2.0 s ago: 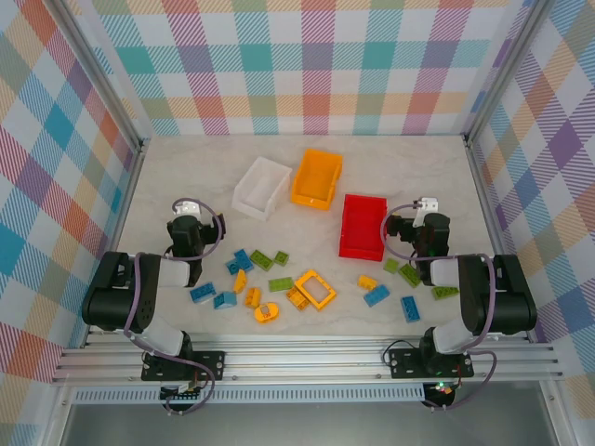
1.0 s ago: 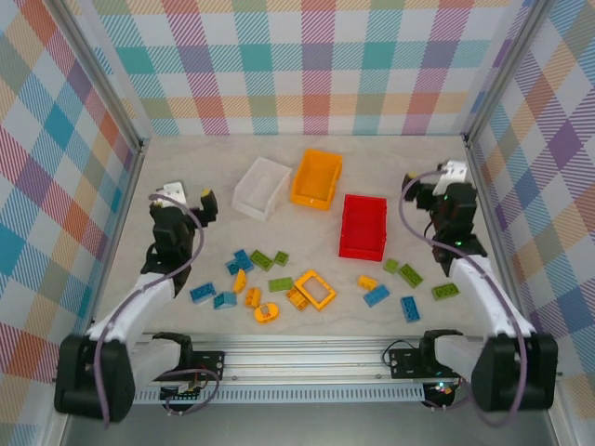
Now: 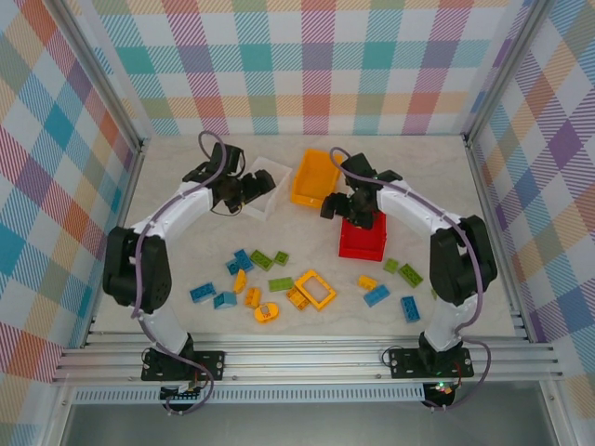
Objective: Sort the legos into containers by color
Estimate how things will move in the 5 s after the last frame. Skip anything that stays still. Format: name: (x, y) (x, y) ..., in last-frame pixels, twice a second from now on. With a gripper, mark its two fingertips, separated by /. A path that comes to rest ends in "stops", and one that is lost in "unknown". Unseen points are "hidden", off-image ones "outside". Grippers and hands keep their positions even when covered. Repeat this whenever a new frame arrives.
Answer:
yellow bin: (316, 178) (316, 178) (316, 178) (318, 180) (322, 182) (320, 186) (309, 197) (306, 199) stops
red bin: (363, 228) (360, 215) (358, 199) (359, 201) (359, 200) (360, 200) (352, 206) stops
long green brick: (445, 291) hidden (445, 291) (445, 291) (445, 291) (445, 291) (445, 291) (445, 291) (445, 291) (445, 289) (434, 273)
robot's left gripper: (247, 201)/(270, 187) (263, 187)/(284, 173) (277, 169)/(295, 156) (274, 175)/(291, 163) (271, 174)/(288, 162) (270, 181)/(279, 175) (270, 199)/(277, 194) (258, 189)/(273, 178) (320, 216)/(344, 212) (359, 273)/(383, 277) (356, 266)/(379, 270)
robot's right gripper: (327, 216)/(353, 223) (329, 177)/(352, 189) (333, 161)/(348, 168) (334, 177)/(352, 183) (335, 171)/(356, 178) (337, 183)/(344, 185) (321, 195)/(328, 196) (321, 193)/(343, 195) (425, 232)/(447, 255) (439, 271)/(450, 300) (441, 279)/(446, 295)

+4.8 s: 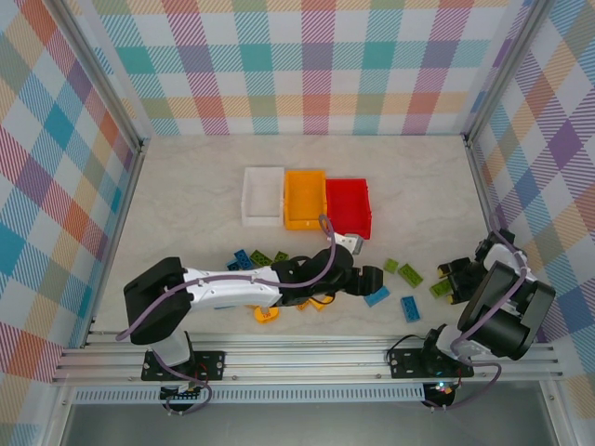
long green brick: (443, 287) (420, 253) (388, 224) (351, 214) (352, 217) (352, 217) (352, 217) hidden hidden hidden (352, 217)
long blue brick: hidden hidden hidden hidden (203, 291) (204, 282) (205, 273) (247, 204) (260, 195) hidden hidden
robot's left gripper: (357, 271)/(380, 276) (346, 259)/(370, 263) (286, 233)/(312, 231) (233, 258)/(256, 250) (188, 297)/(207, 273) (198, 302)/(205, 276) (202, 274)/(203, 265) (248, 190)/(257, 184) (257, 196)/(267, 191) (269, 187)/(278, 183) (300, 188)/(312, 185)
robot's right gripper: (441, 277)/(447, 295) (437, 275)/(441, 285) (367, 203)/(376, 207) (344, 205)/(362, 209) (288, 214)/(316, 206) (266, 282)/(288, 263) (274, 271)/(299, 255) (300, 241)/(329, 238) (315, 240)/(343, 242) (324, 239)/(351, 242) (323, 240)/(350, 243)

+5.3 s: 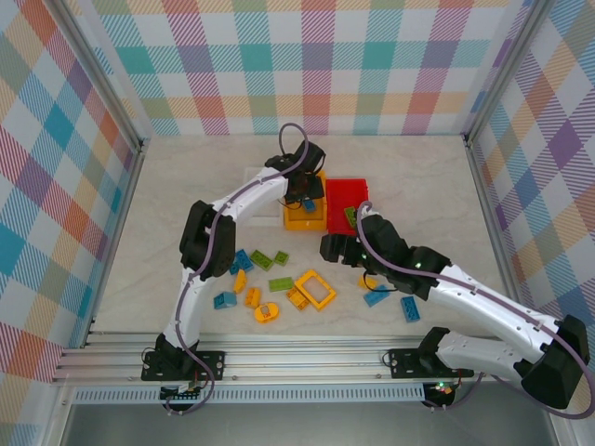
yellow window frame piece: (315, 289) (315, 289) (317, 289) (286, 241) (262, 201) stops
robot's left gripper: (297, 196)/(315, 192) (254, 197)/(280, 186) (237, 280)/(258, 270) (223, 273)/(243, 261) (209, 266)/(228, 253) (212, 267)/(232, 254) (226, 268)/(247, 257) (271, 272)/(293, 267) (289, 273)/(314, 273) (217, 273)/(241, 259) (205, 287)/(226, 271)
robot's right gripper: (325, 242)/(352, 245) (321, 275)/(342, 269) (319, 283)/(331, 278) (309, 258)/(312, 257) (270, 198)/(274, 198) (268, 190)/(281, 190) (278, 176)/(293, 175) (378, 245)/(400, 254) (393, 258)/(415, 276) (347, 258)/(372, 264) (325, 268)/(351, 268)

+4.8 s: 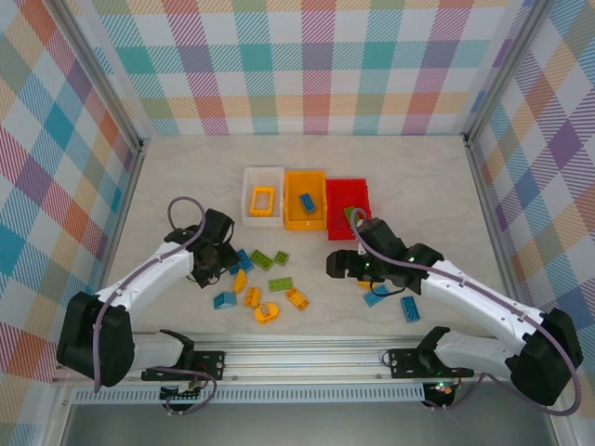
long green brick: hidden hidden hidden hidden hidden (408, 274) (408, 274) (408, 274) (407, 272) (392, 231) (349, 216)
sloped blue brick: (225, 300) (225, 300) (226, 290) (228, 280) (302, 203) (305, 208) hidden hidden (300, 213) stops
long blue brick: (410, 308) (410, 308) (410, 308) (410, 308) (410, 308) (410, 308) (410, 308) (415, 315) (425, 305) stops
robot's left gripper: (210, 276)/(230, 262) (200, 315)/(215, 292) (219, 313)/(222, 288) (219, 301)/(220, 291) (292, 199)/(301, 193) (298, 203)/(307, 201) (299, 197)/(320, 193) (329, 222)/(354, 222) (323, 241)/(348, 244) (306, 244)/(331, 245) (279, 240)/(305, 239)
robot's right gripper: (330, 266)/(356, 268) (318, 267)/(343, 266) (292, 282)/(313, 274) (292, 282)/(312, 273) (342, 231)/(368, 236) (367, 227)/(392, 238) (400, 249)/(418, 276) (398, 258)/(400, 290) (407, 261)/(405, 278) (403, 228)/(406, 236) (344, 216)/(351, 219)

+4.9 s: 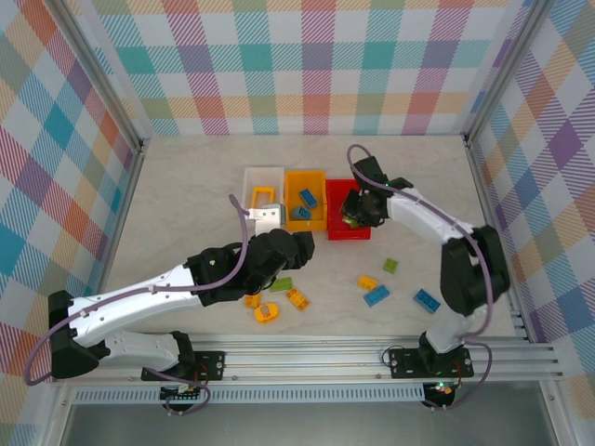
yellow oval piece: (266, 312) (266, 312) (266, 312) (266, 313) (266, 313) hidden hidden (261, 199) stops
robot's left gripper: (281, 236)/(306, 235) (274, 250)/(300, 249) (254, 293)/(281, 292) (260, 300)/(282, 315) (260, 302)/(280, 319) (264, 304)/(277, 315) (257, 243)/(273, 247) (255, 188)/(270, 188) (251, 193)/(272, 190) (287, 208)/(309, 206) (306, 257)/(329, 259)
robot's right gripper: (347, 212)/(355, 215) (335, 212)/(353, 218) (307, 254)/(330, 246) (328, 297)/(348, 287) (327, 299)/(348, 291) (327, 299)/(348, 293) (332, 281)/(354, 276) (307, 252)/(333, 248) (326, 246)/(354, 247) (379, 258)/(407, 270) (383, 265)/(396, 270)

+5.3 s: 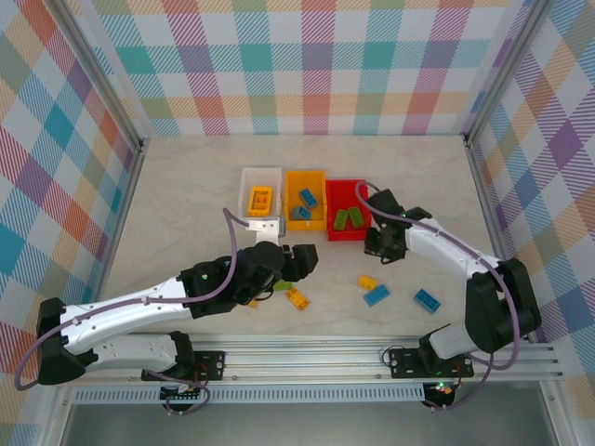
small yellow brick: (367, 282) (367, 282) (367, 282) (367, 282) (367, 282) (369, 282) (373, 282) (371, 280) (371, 280) (344, 260) (275, 207)
robot's left gripper: (289, 248)/(313, 248) (284, 229)/(309, 228) (292, 242)/(317, 244) (317, 261)/(339, 267) (340, 284)/(362, 279) (364, 281)/(378, 268) (368, 279)/(378, 268) (358, 269)/(371, 256) (361, 284)/(373, 271) (360, 271)/(364, 266) (261, 201)/(266, 196)
robot's right gripper: (372, 249)/(381, 251) (342, 195)/(352, 196) (345, 185)/(364, 187) (391, 228)/(414, 235) (398, 252)/(423, 260) (406, 260)/(431, 269) (405, 260)/(431, 269) (405, 263)/(431, 272) (406, 263)/(431, 272) (405, 261)/(430, 270) (324, 258)/(344, 251)

